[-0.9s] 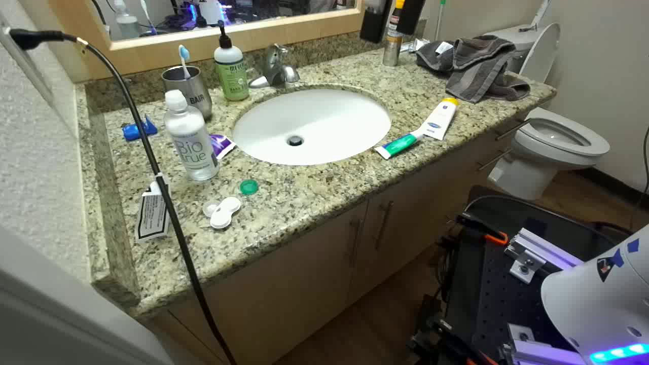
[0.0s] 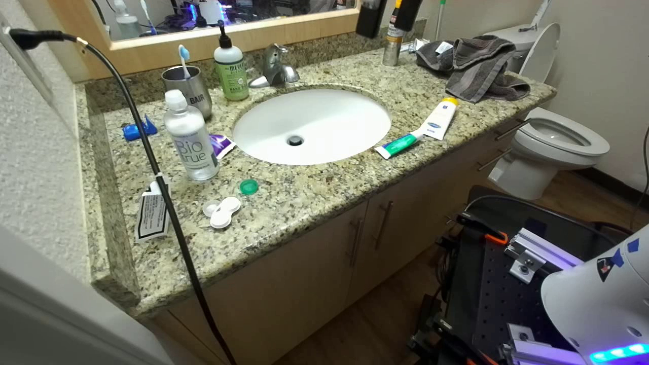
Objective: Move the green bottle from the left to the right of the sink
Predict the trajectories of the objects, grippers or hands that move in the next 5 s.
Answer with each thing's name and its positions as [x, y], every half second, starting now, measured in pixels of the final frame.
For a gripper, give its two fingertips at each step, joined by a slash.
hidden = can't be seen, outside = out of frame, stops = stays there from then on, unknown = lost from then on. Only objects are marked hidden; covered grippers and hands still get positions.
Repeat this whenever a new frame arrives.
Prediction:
gripper: [400, 28]/[368, 35] outside outside outside outside outside outside [253, 13]/[211, 6] [250, 17]/[208, 11] [249, 40]/[212, 34] [251, 44]/[215, 38]

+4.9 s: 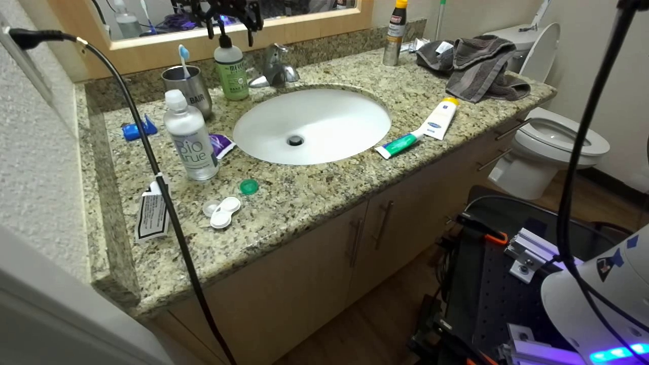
green soap pump bottle: [231, 68] [231, 68] [232, 69] [231, 67] [237, 29] [281, 12] [339, 4] [345, 30] [318, 47] [321, 46] [335, 53]
gripper: [250, 44]/[214, 37] [251, 45]/[215, 39] [241, 49]/[222, 45] [237, 46]/[225, 43] [238, 10]/[226, 7] outside outside [358, 7]/[349, 6] [322, 29]/[313, 27] [325, 28]/[318, 25] [339, 33]/[332, 31]

